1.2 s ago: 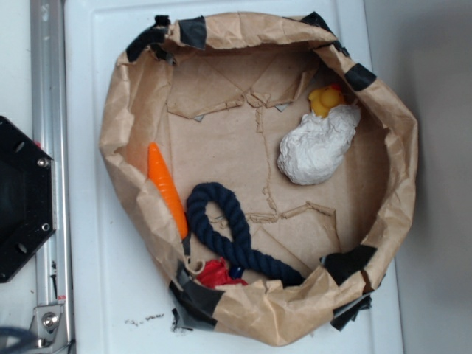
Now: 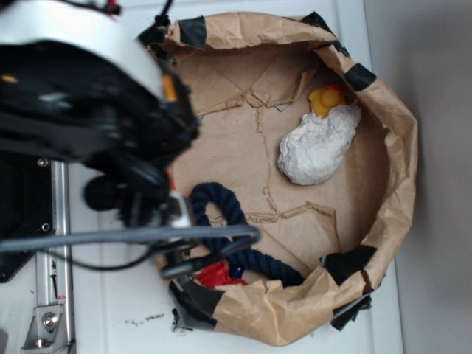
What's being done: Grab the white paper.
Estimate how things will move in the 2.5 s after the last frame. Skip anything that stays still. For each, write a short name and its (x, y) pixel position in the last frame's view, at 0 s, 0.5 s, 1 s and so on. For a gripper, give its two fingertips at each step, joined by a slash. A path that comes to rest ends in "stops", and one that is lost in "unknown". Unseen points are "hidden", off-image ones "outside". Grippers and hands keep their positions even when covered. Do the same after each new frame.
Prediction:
black robot gripper: (151, 85)/(133, 166) (268, 100)/(256, 170) (311, 103)/(305, 165) (321, 123)/(317, 169) (292, 114)/(288, 158) (254, 96)/(252, 142)

